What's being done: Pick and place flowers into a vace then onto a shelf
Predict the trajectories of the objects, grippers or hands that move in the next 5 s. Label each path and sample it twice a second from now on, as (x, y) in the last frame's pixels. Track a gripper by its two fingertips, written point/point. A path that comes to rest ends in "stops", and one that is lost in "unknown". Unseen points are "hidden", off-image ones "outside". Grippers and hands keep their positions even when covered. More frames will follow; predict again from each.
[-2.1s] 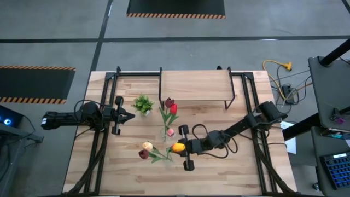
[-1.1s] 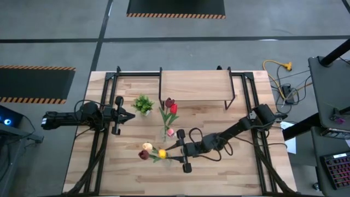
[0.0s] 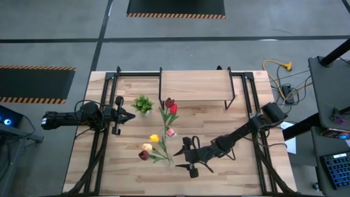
yellow tulip: (160, 144) (160, 144) (160, 144) (160, 144) (163, 143) (169, 143) (187, 128) (215, 91) (226, 62) (227, 56) (227, 55)
glass vase with cream and maroon tulips: (169, 161) (169, 161) (169, 161) (169, 161) (172, 161) (177, 161) (189, 148) (207, 112) (216, 86) (218, 78) (218, 78)
robot's right gripper: (175, 165)/(173, 156) (173, 162)/(172, 153) (168, 166)/(166, 152) (163, 167)/(162, 153) (162, 163)/(162, 153) (165, 165)/(164, 158) (185, 148)/(187, 141) (199, 102)/(203, 98) (211, 80)/(216, 77) (212, 74)/(216, 72) (211, 75)/(217, 72)

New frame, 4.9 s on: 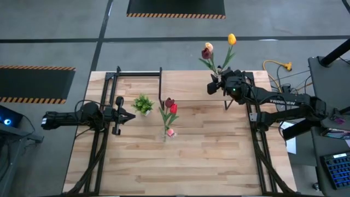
yellow tulip: (227, 55) (227, 56) (223, 66) (231, 74) stops
glass vase with cream and maroon tulips: (218, 78) (218, 79) (215, 86) stops
robot's right gripper: (211, 75)/(217, 72) (209, 76)/(218, 72) (210, 88)/(218, 80) (215, 92)/(225, 84) (213, 100)/(221, 91) (209, 126)/(213, 114) (195, 143)/(199, 131) (176, 142)/(182, 129) (163, 139)/(169, 126) (161, 135)/(167, 124) (161, 132)/(164, 127)

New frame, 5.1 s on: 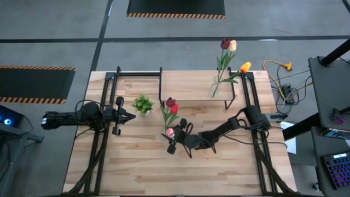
glass vase with red, pink and maroon flowers: (166, 131) (173, 108) (177, 86) (178, 76) (179, 74) (178, 75) (177, 81) (176, 85) stops
robot's right gripper: (161, 132)/(164, 127) (167, 109)/(171, 104) (172, 86)/(176, 83) (172, 79)/(177, 75) (174, 76)/(179, 73) (172, 78)/(180, 73) (169, 84)/(179, 75) (171, 87)/(182, 78) (180, 92)/(190, 83) (193, 132)/(192, 119) (210, 120)/(210, 117)

